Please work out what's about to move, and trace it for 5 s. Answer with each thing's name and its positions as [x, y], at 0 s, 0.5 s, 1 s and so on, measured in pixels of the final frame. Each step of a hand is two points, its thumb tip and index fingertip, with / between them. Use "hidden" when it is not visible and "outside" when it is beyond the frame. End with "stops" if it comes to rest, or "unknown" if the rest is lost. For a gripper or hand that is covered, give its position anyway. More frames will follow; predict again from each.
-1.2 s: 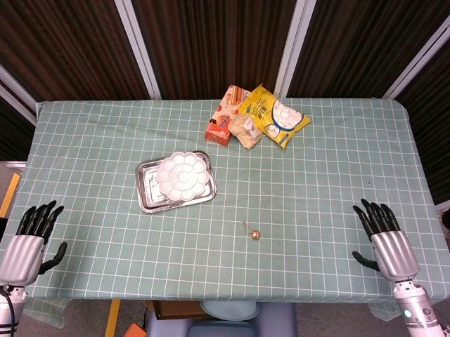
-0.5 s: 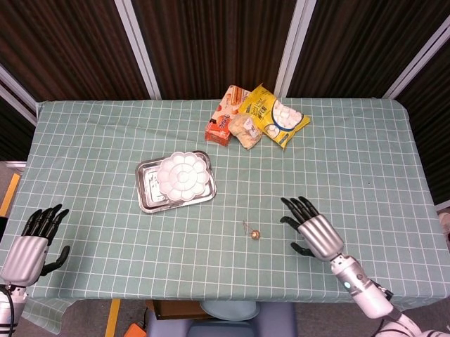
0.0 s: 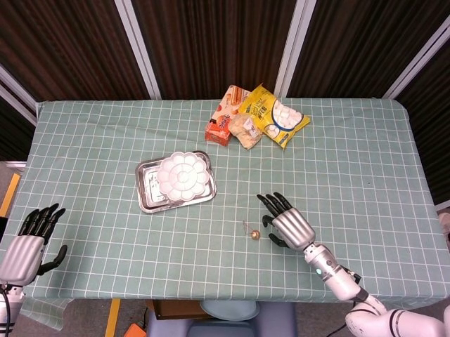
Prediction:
small gold bell with string: [255, 234] [255, 234] [255, 234] [254, 234] [248, 232] [239, 227] [249, 223] [253, 230] [260, 234] [263, 235] [264, 236]
left robot hand: [65, 246]/[65, 209] [64, 245]/[63, 209] [63, 244]/[62, 208] [61, 245]/[60, 208] [60, 244]/[58, 207] [58, 243]/[56, 207] [61, 245]/[60, 208] [62, 246]/[61, 209] [63, 246]/[62, 209] [63, 246]/[63, 209] [60, 246]/[59, 209]
right robot hand: [269, 235]/[265, 226] [262, 235]/[259, 229] [256, 236]/[254, 231] [255, 235]/[254, 231] [250, 233]/[249, 229] [243, 227]/[243, 223] [253, 224]/[253, 220] [256, 231]/[256, 227] [263, 236]/[262, 231] [266, 235]/[259, 223] [302, 236]/[293, 208]

